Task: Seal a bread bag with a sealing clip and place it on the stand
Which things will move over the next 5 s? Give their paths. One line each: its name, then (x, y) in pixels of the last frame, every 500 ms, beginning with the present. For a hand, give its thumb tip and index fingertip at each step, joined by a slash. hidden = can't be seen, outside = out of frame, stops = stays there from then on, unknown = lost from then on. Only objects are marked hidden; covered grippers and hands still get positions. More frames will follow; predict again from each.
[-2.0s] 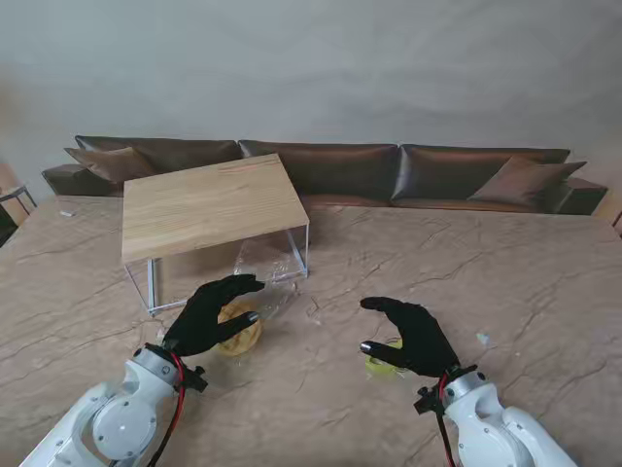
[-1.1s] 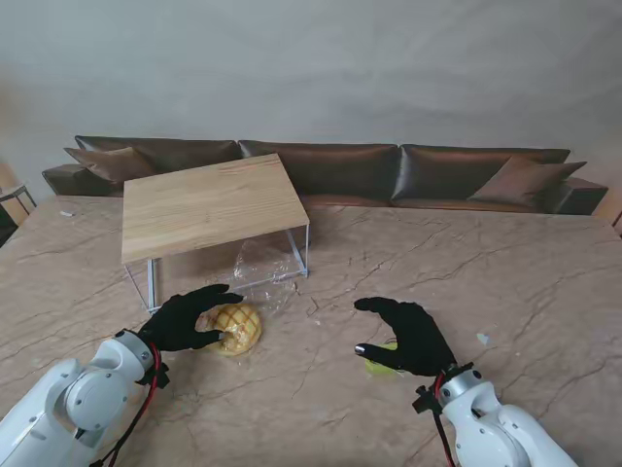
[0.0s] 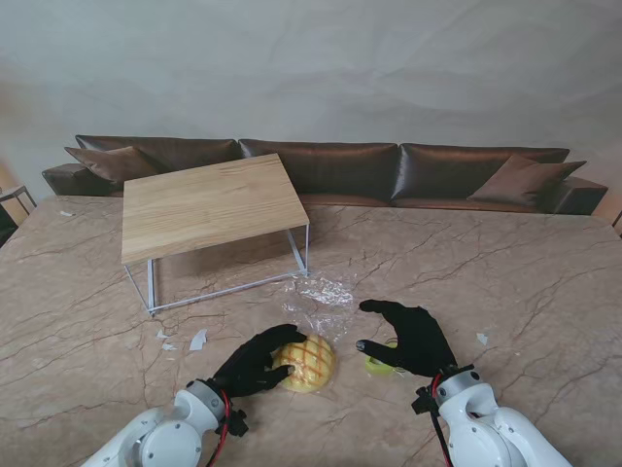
bread in clear plastic bag: (316, 334) (335, 340) (335, 340) (333, 341) (329, 335) (327, 335) (326, 336) (325, 337) (325, 341) stops
left hand: (292, 370)/(305, 339) (316, 380)/(328, 345) (288, 357)/(301, 321) (270, 335)/(280, 302) (267, 311)/(271, 277) (285, 302)/(284, 267) (297, 297)/(301, 270) (300, 295)/(302, 286) (298, 299)/(302, 294) (295, 304)/(301, 302) (295, 308)/(303, 307)
right hand: (359, 345)/(361, 306) (372, 332)/(385, 301) (368, 319)/(379, 296) (355, 309)/(353, 297) (350, 291)/(343, 287) (347, 293)/(339, 289) (344, 292)/(335, 288) (345, 294)/(337, 290) (349, 319)/(338, 306) (353, 330)/(338, 277) (344, 316)/(333, 276)

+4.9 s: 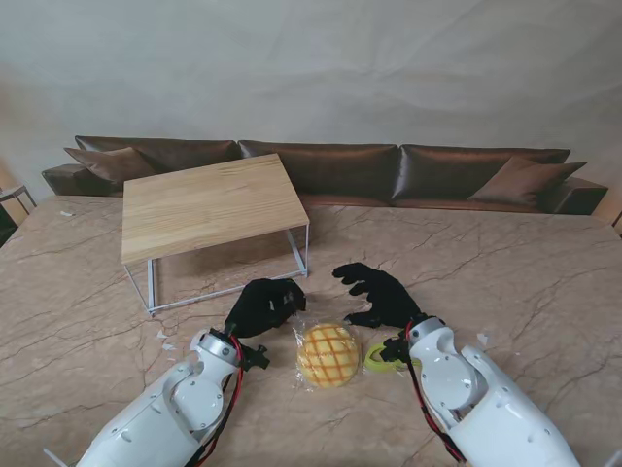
bread in clear plastic bag: (328, 343) (324, 340) (328, 338) (327, 340) (325, 341) (325, 341) (320, 341) (318, 338) (316, 336) (313, 335) (311, 334)
left hand: (295, 308)/(303, 306) (291, 308)/(303, 308) (259, 288)/(277, 278) (295, 317)/(304, 290) (308, 326)/(312, 303) (305, 321)/(309, 305) (303, 319)/(309, 305) (302, 320)/(307, 305) (298, 318)/(301, 302) (295, 315)/(297, 300) (294, 315)/(296, 300)
right hand: (346, 320)/(334, 273) (335, 296)/(328, 291) (346, 305)/(339, 302) (347, 316)/(336, 309) (346, 321)/(334, 314) (356, 331)/(340, 332) (337, 328)/(330, 287) (338, 321)/(332, 302) (346, 329)/(333, 300) (402, 351)/(386, 309) (415, 376)/(394, 330)

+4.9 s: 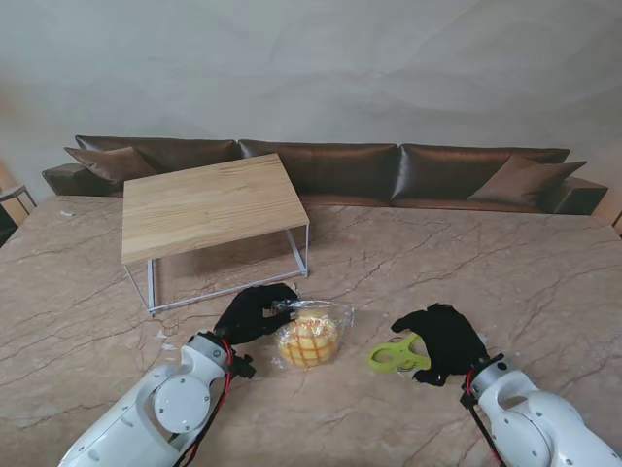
green sealing clip: (405, 354) (404, 354) (401, 353) (397, 351) (392, 345) (389, 341) (383, 336) (378, 330) (378, 331) (388, 340) (398, 328)
right hand: (415, 377)/(394, 329) (416, 372)/(394, 336) (410, 374)/(391, 339) (406, 370)/(389, 337) (398, 358)/(384, 335) (395, 351)/(382, 329) (388, 347)/(378, 324) (381, 342)/(375, 318) (380, 342)/(378, 318) (393, 352)/(393, 327) (406, 339)/(408, 313)

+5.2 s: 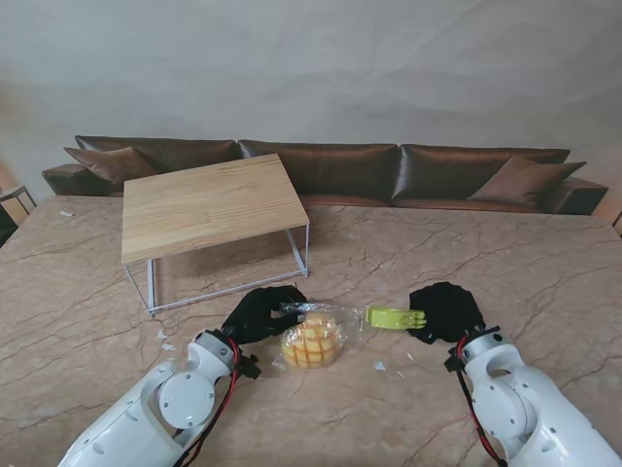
bread in clear plastic bag: (316, 335) (318, 334) (319, 334) (319, 336) (316, 338) (312, 335) (307, 326) (298, 303) (283, 243) (254, 183) (241, 185)
green sealing clip: (401, 319) (384, 298) (363, 296) (352, 302) (350, 302) (349, 292) (345, 279) (336, 255) (318, 190) (282, 131) (256, 142)
left hand: (302, 317)/(305, 302) (306, 316)/(309, 300) (308, 314)/(311, 299) (309, 314)/(313, 300) (308, 314)/(313, 300) (305, 311)/(309, 296) (299, 304)/(303, 288) (290, 280)/(293, 265) (272, 218)/(274, 203) (241, 153)/(240, 137) (224, 162)/(222, 147)
right hand: (410, 331)/(412, 305) (394, 309)/(393, 281) (378, 303)/(369, 272) (371, 306)/(354, 274) (367, 310)/(341, 277) (370, 321)/(347, 274) (385, 328)/(374, 269) (408, 326)/(409, 269) (400, 331)/(401, 279) (393, 330)/(394, 280) (390, 327)/(389, 280)

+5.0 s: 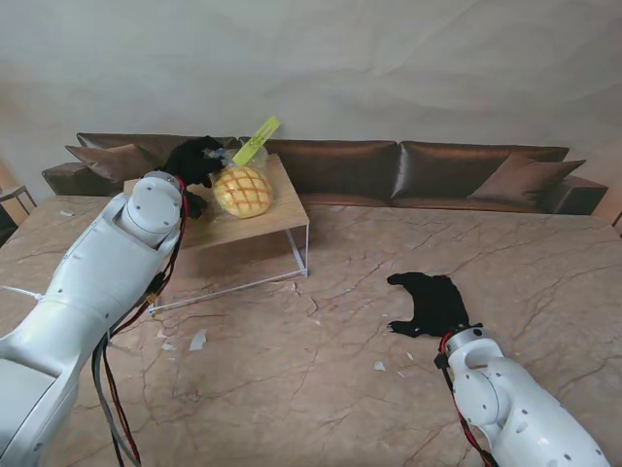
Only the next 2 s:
green sealing clip: (256, 142) (240, 149) (234, 152) stops
left hand: (224, 162)/(222, 147) (214, 178)/(209, 161) (211, 202)/(204, 178) (244, 259)/(244, 225) (275, 312)/(281, 270)
right hand: (390, 327)/(389, 280) (385, 329)/(383, 281) (382, 332)/(380, 282) (377, 338)/(376, 288) (372, 343)/(371, 294)

